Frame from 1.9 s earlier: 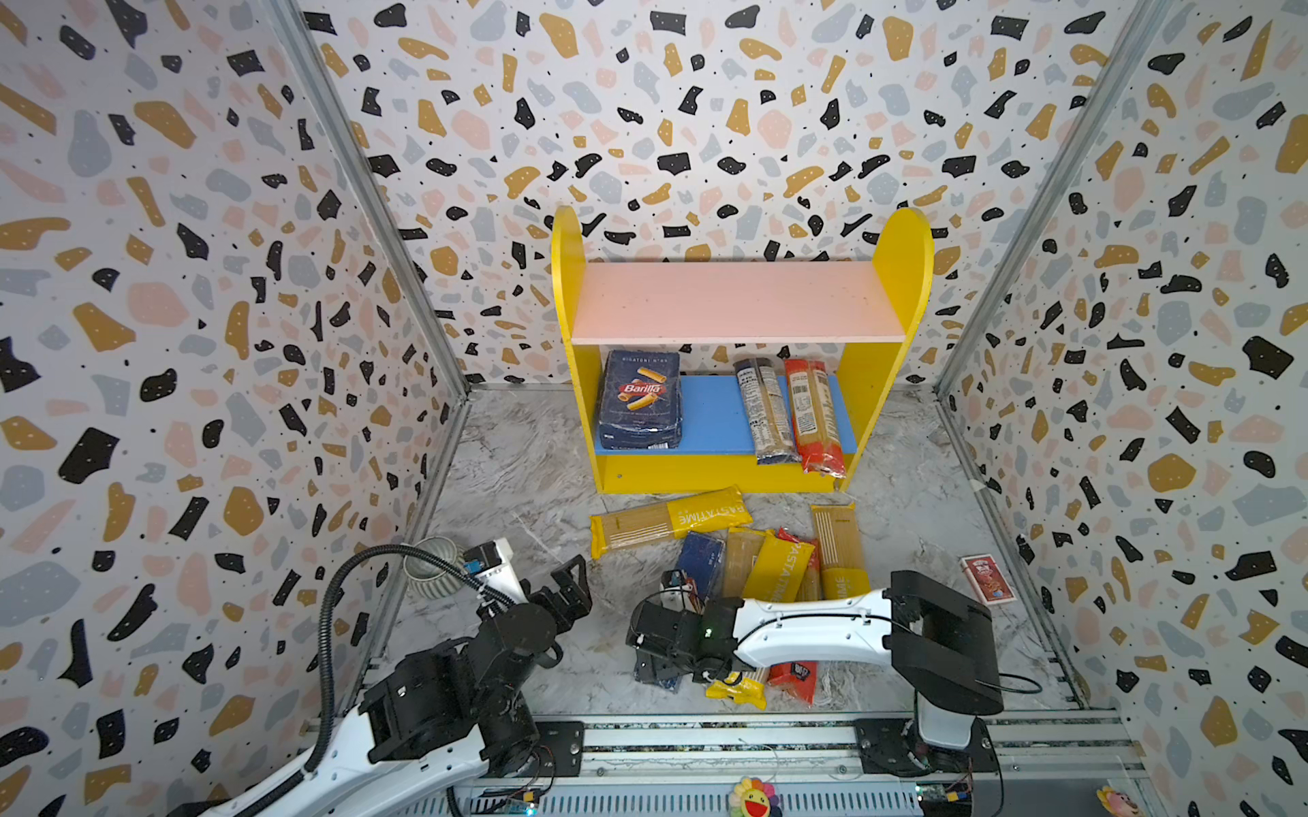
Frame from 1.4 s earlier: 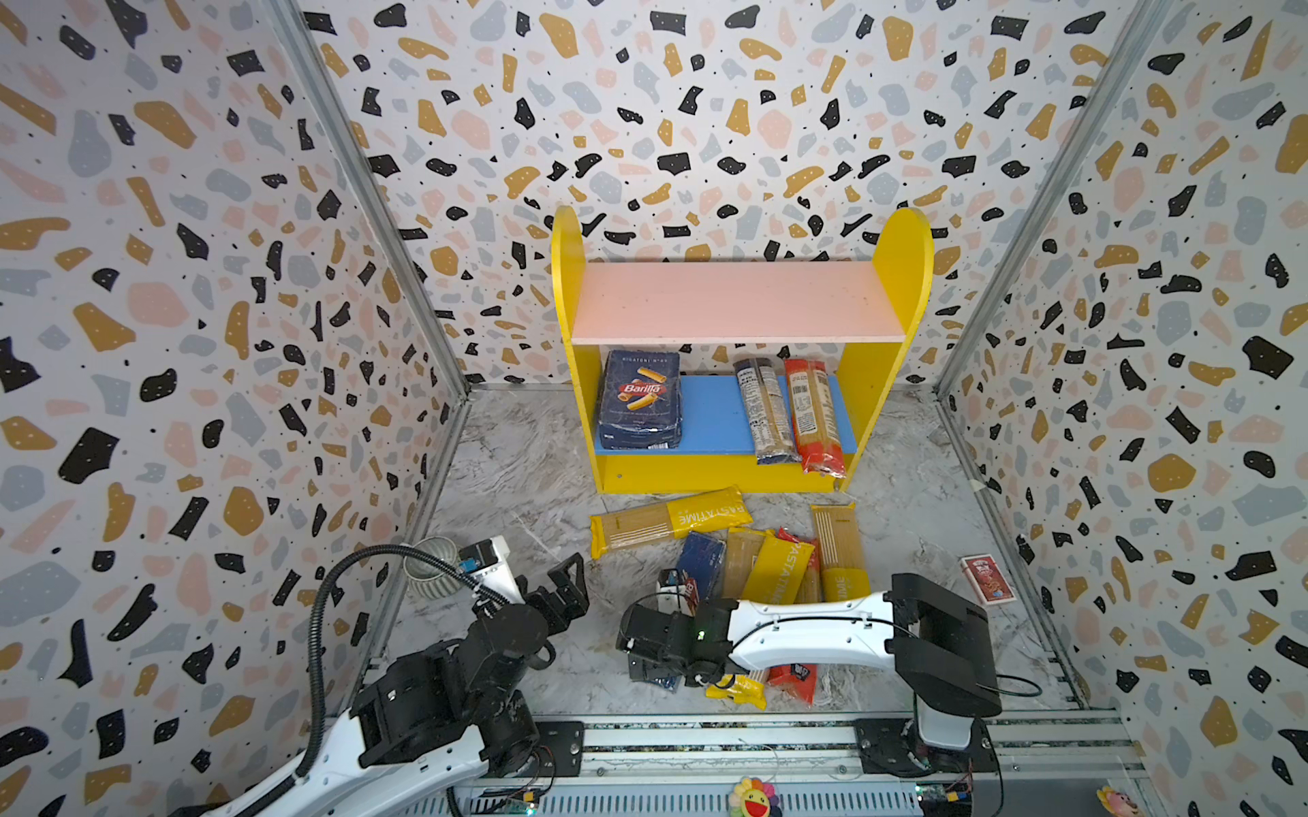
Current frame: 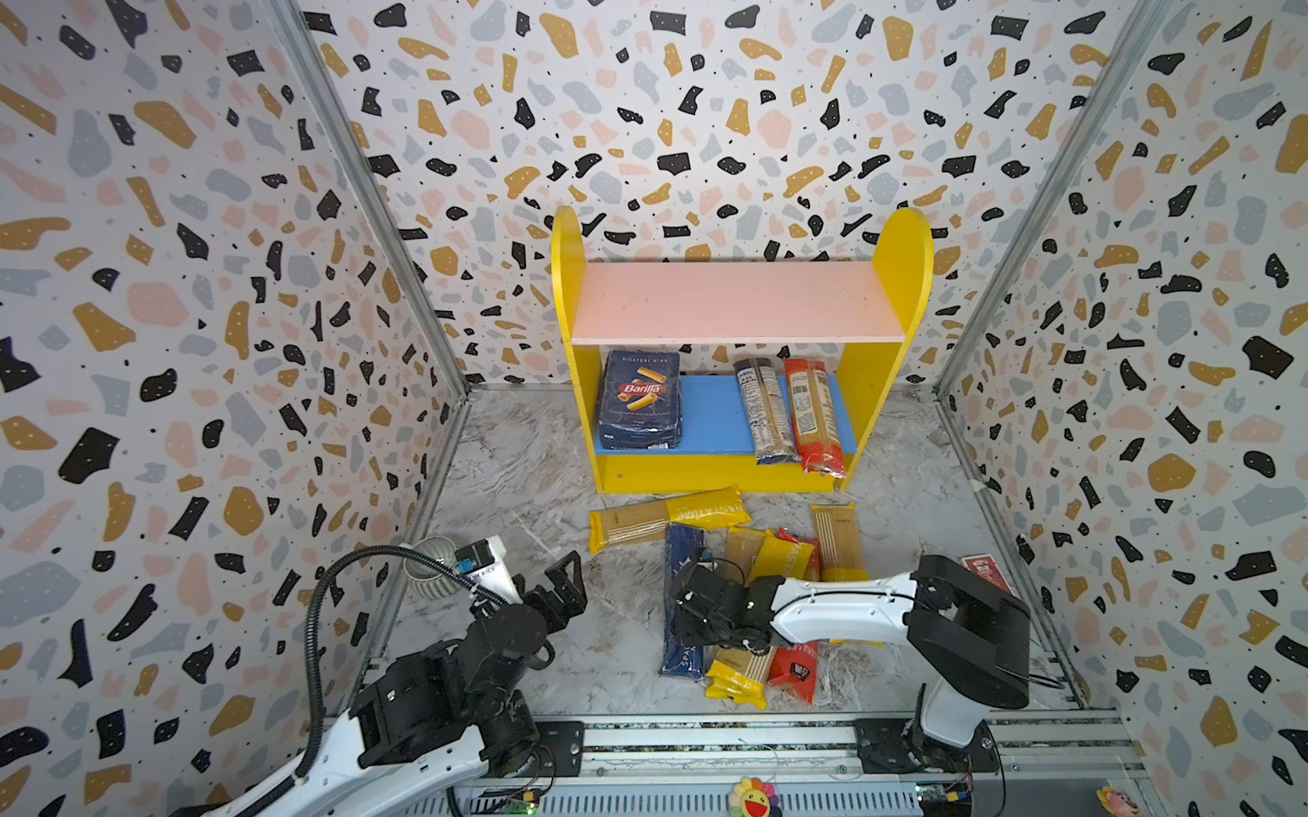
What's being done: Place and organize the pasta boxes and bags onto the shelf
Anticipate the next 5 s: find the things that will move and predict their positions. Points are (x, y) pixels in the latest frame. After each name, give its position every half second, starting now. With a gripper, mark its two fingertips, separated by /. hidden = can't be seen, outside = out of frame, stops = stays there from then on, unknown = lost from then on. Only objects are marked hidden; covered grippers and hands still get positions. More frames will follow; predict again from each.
blue Barilla spaghetti pack: (683, 600) (691, 605) (711, 607) (713, 603) (722, 589) (732, 541) (732, 468) (723, 415) stops
robot's left gripper: (526, 576)/(579, 555) (529, 575)/(583, 554) (537, 572)/(593, 551) (539, 563)/(595, 542) (544, 556)/(603, 538) (566, 535)/(628, 522) (597, 522)/(659, 517) (595, 519)/(654, 513) (590, 518)/(648, 511) (586, 526)/(643, 519) (607, 572)/(661, 571)
robot's right gripper: (675, 630)/(697, 630) (686, 631)/(702, 631) (703, 633)/(717, 634) (708, 631)/(719, 633) (710, 618)/(720, 620) (729, 572)/(737, 575) (727, 487)/(735, 492) (709, 425)/(719, 429) (706, 412)/(733, 418) (718, 424)/(748, 429) (751, 506)/(781, 507)

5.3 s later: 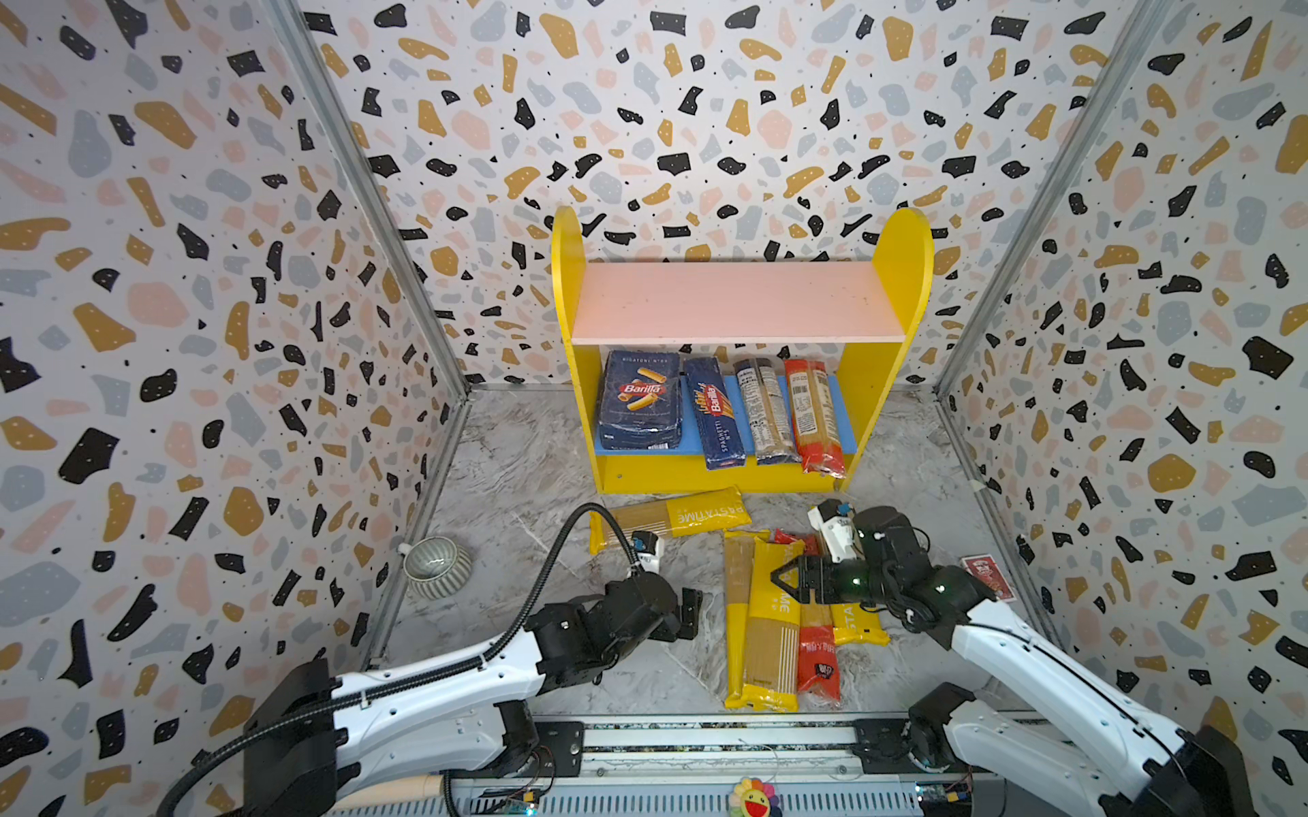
yellow Pastatime spaghetti bag: (773, 621) (773, 621) (768, 621) (761, 608) (770, 601) (765, 585) (768, 549) (773, 478) (756, 384) (732, 316) (714, 280)
robot's left gripper: (646, 590)/(700, 596) (649, 604)/(702, 609) (645, 616)/(684, 620) (640, 621)/(681, 624) (640, 615)/(683, 618) (623, 596)/(679, 599) (617, 586)/(675, 589) (619, 573)/(678, 578) (623, 563)/(682, 570) (608, 554)/(668, 560) (589, 545)/(650, 547)
robot's right gripper: (772, 577)/(802, 577) (771, 646)/(801, 646) (748, 652)/(777, 653) (756, 633)/(767, 635) (765, 624)/(772, 627) (761, 612)/(766, 614) (764, 578)/(769, 580) (766, 513)/(773, 513) (749, 421)/(757, 422) (704, 317)/(711, 320) (705, 304)/(713, 310)

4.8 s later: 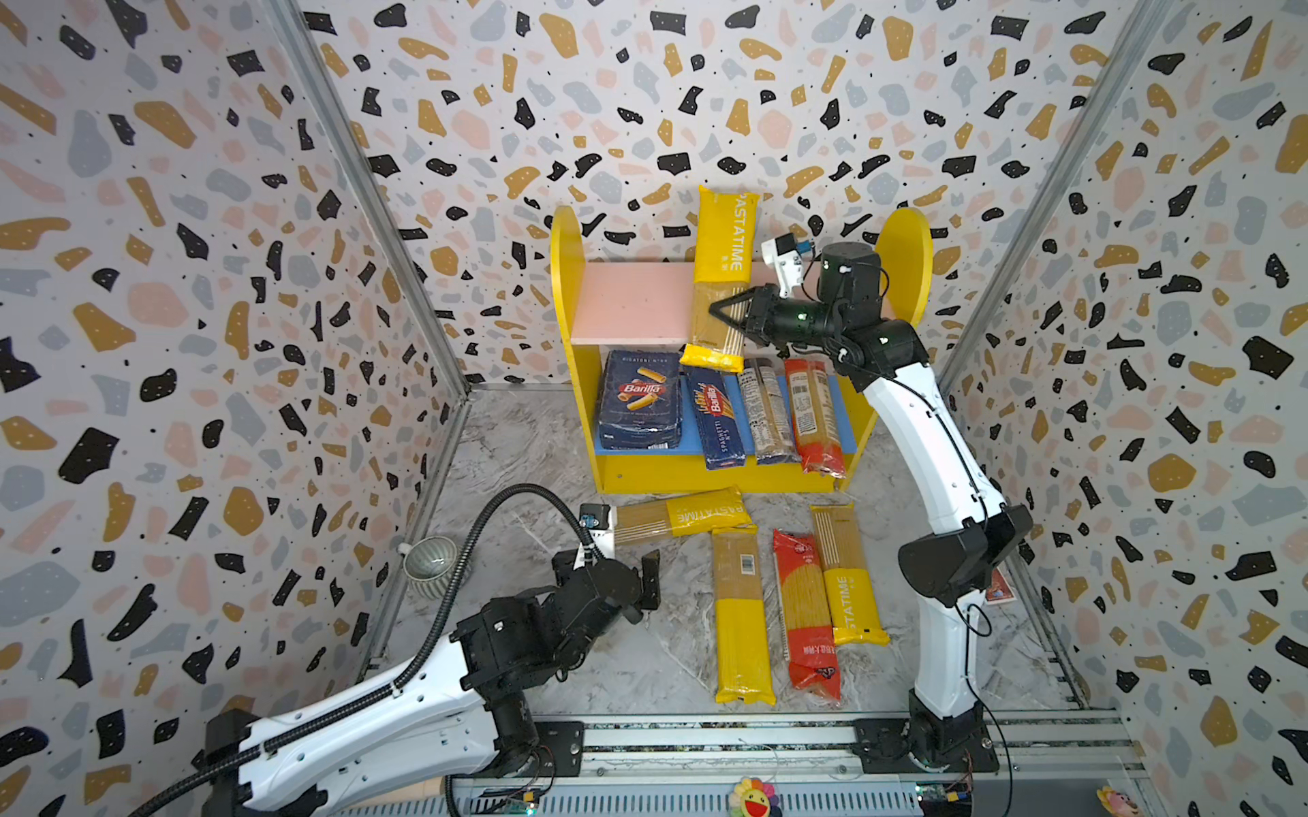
yellow Pastatime spaghetti bag: (719, 280) (701, 295) (691, 306) stops
yellow spaghetti bag with barcode: (740, 615) (740, 615) (740, 615) (740, 615) (740, 615) (740, 615) (740, 615) (742, 615) (737, 615) (725, 616) (689, 618)
robot's left gripper: (595, 549)/(657, 553) (589, 543)/(650, 546) (589, 539)/(649, 542) (588, 526)/(649, 528) (603, 567)/(661, 570) (668, 612)/(724, 627) (711, 620)/(767, 634) (721, 625)/(775, 638) (720, 628)/(746, 632) (718, 631)/(733, 632) (665, 636)/(679, 638)
robot's right gripper: (709, 307)/(715, 312) (701, 287)/(718, 298) (705, 293)/(730, 296) (714, 342)/(745, 338) (758, 490)/(796, 482) (802, 534)/(853, 530) (836, 542)/(891, 541) (840, 546)/(895, 546) (837, 545)/(892, 545) (824, 540)/(877, 540) (808, 536)/(859, 534)

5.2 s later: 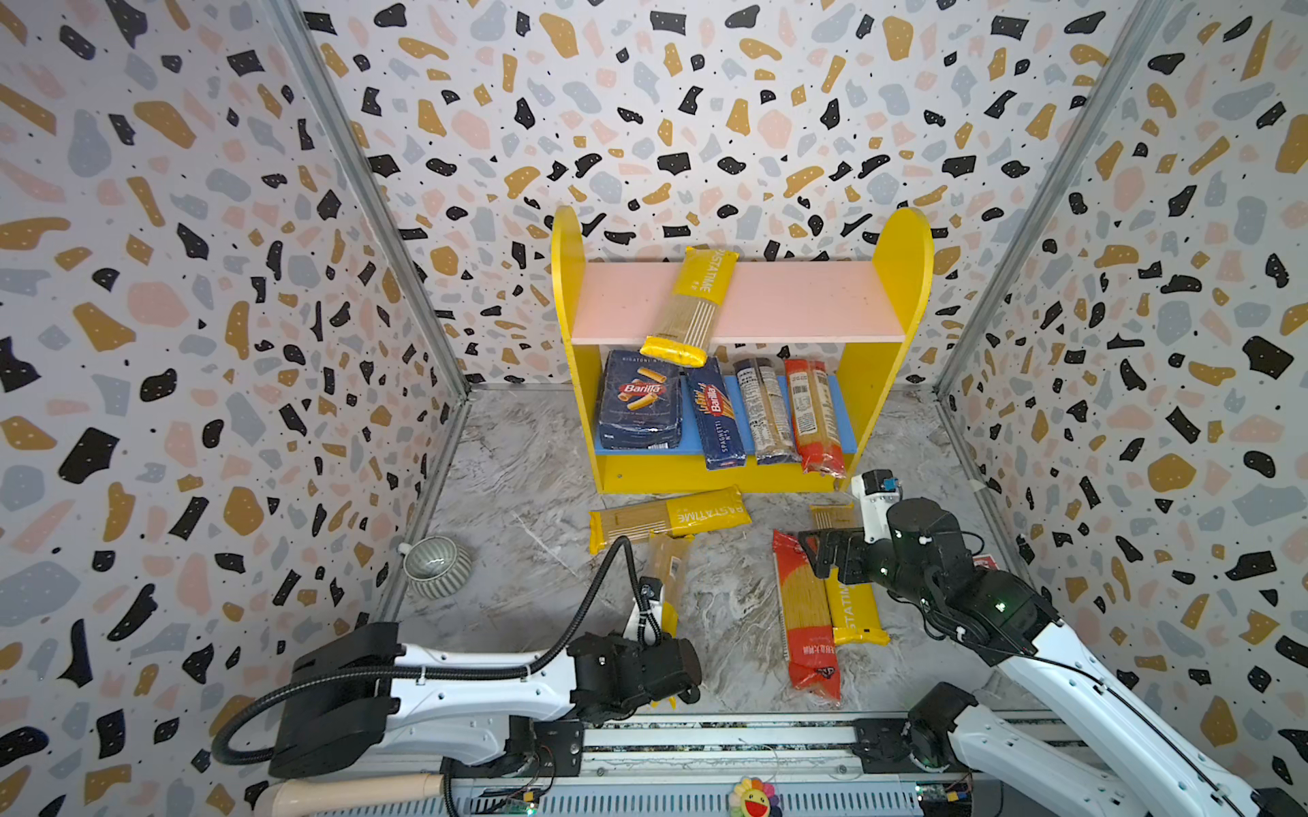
yellow spaghetti bag with barcode: (664, 619) (643, 608) (630, 598) (619, 578) (609, 549) (603, 513) (593, 480) (597, 433) (587, 396) (613, 368) (607, 333)
robot's left gripper: (650, 633)/(664, 635) (627, 625)/(641, 628) (619, 613)/(633, 616) (607, 593)/(622, 595) (594, 567)/(609, 570) (589, 531)/(605, 533) (574, 501)/(592, 504) (579, 459)/(598, 462) (576, 416)/(595, 418) (604, 381)/(622, 383) (601, 342)/(617, 343)
robot's right gripper: (800, 536)/(849, 533) (787, 533)/(835, 530) (782, 531)/(829, 528) (782, 530)/(828, 527) (783, 529)/(829, 525) (786, 520)/(831, 518) (788, 513)/(832, 511) (789, 511)/(832, 508) (797, 504)/(839, 502) (805, 488)/(846, 489) (803, 483)/(844, 486)

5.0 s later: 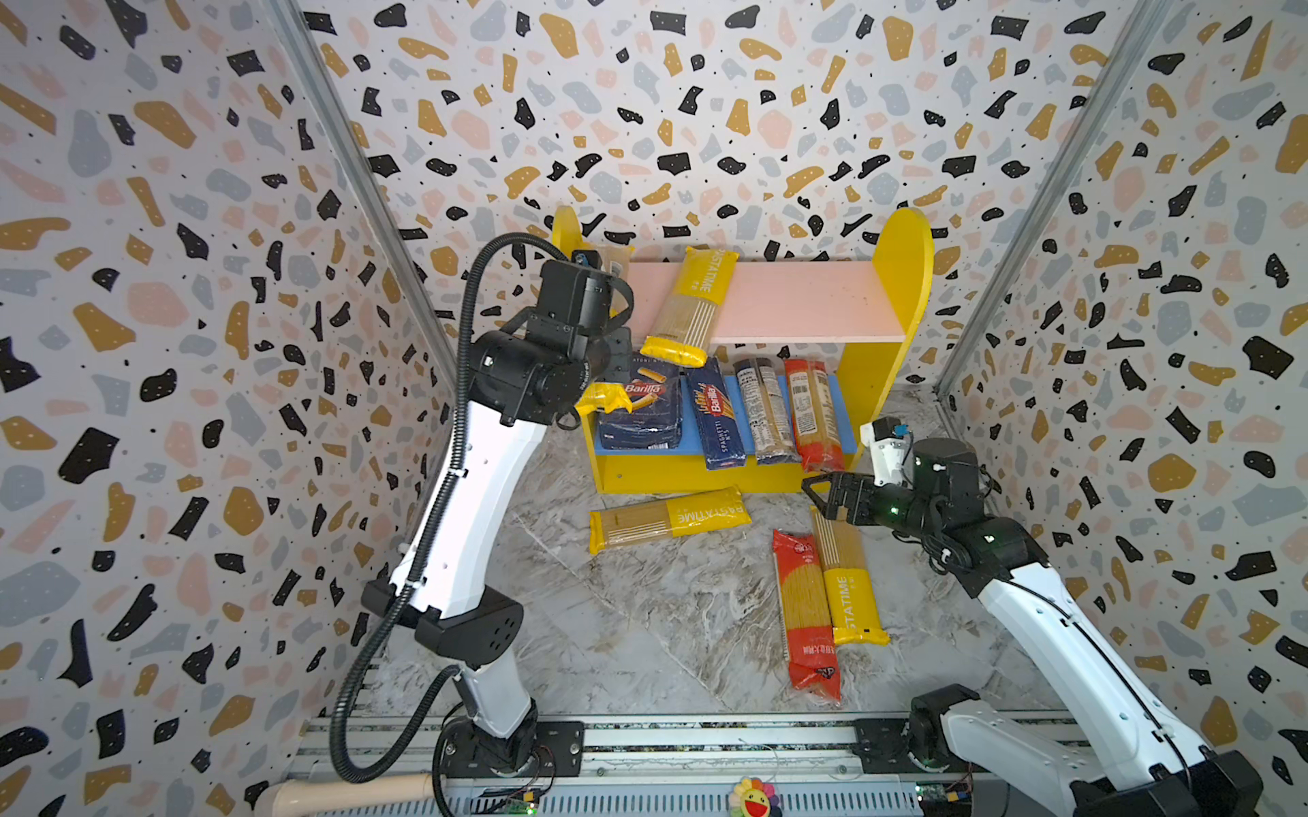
yellow spaghetti bag with barcode: (607, 333) (620, 310) stops
robot's left gripper: (601, 342)/(617, 343) (624, 318)/(639, 318) (600, 289)/(650, 289) (589, 316)/(646, 315) (566, 459)/(626, 458) (588, 538)/(638, 535) (594, 543)/(644, 542) (591, 543)/(641, 542) (589, 544)/(639, 543) (591, 542)/(641, 540) (595, 533)/(646, 532)
robot's right gripper: (803, 483)/(844, 486) (801, 481)/(841, 486) (800, 476)/(840, 482) (801, 476)/(840, 481) (775, 534)/(817, 534) (777, 592)/(825, 595) (772, 624)/(824, 621) (765, 619)/(792, 617) (767, 624)/(784, 624) (785, 634)/(798, 635) (783, 616)/(792, 618)

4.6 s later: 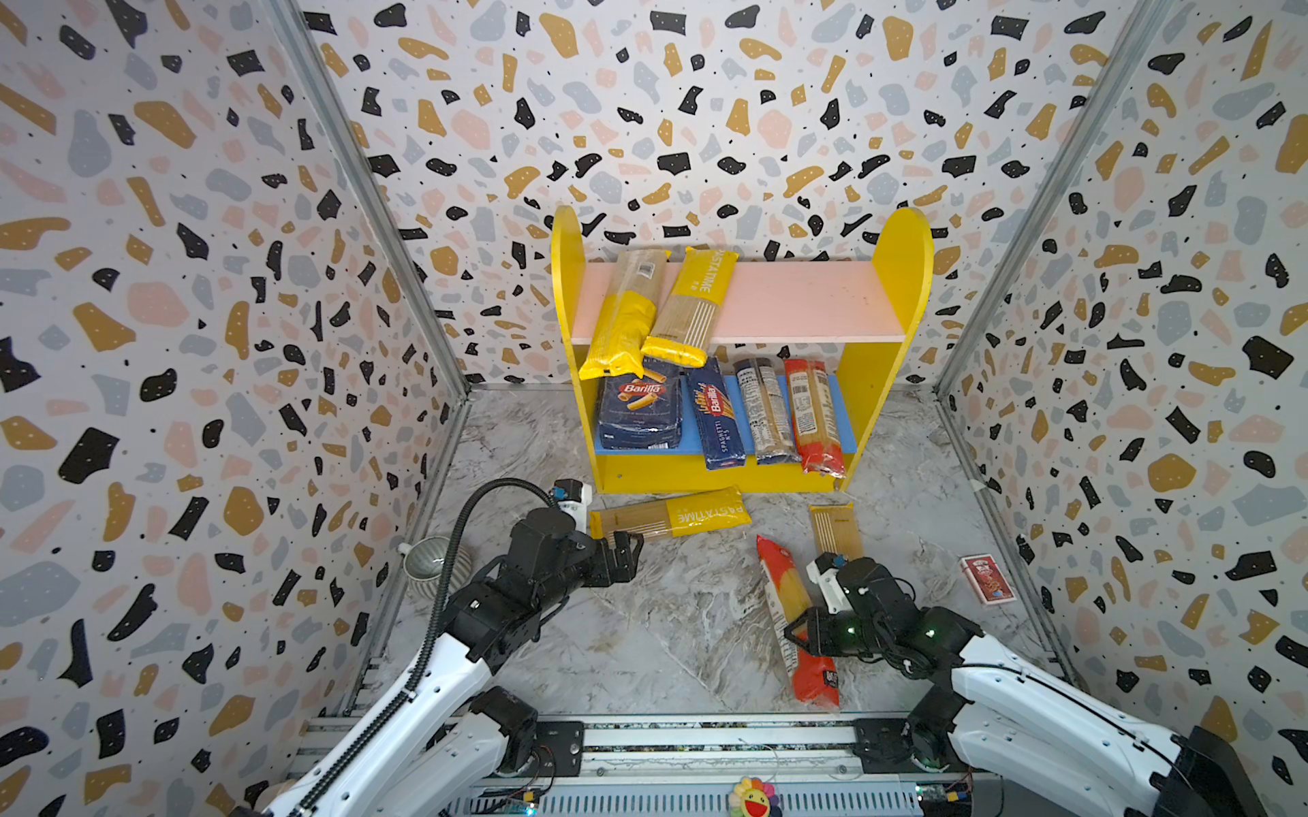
red spaghetti bag: (797, 619) (796, 593) (802, 543) (785, 445) (769, 323) (775, 274) (764, 300) (759, 304) (744, 304) stops
robot's left gripper: (592, 541)/(642, 540) (596, 530)/(647, 528) (613, 513)/(665, 516) (620, 514)/(671, 521) (619, 512)/(670, 521) (619, 512)/(670, 522) (619, 513)/(671, 523) (613, 516)/(665, 526) (604, 519)/(657, 529) (601, 521)/(654, 531) (603, 534)/(655, 542)
robot's right gripper: (785, 632)/(797, 633) (783, 611)/(792, 612) (795, 557)/(804, 557) (773, 469)/(783, 469) (754, 333)/(765, 334) (766, 292)/(775, 295) (761, 275)/(789, 281) (754, 307)/(785, 310) (726, 309)/(758, 310) (761, 326)/(799, 323) (806, 472)/(852, 471)

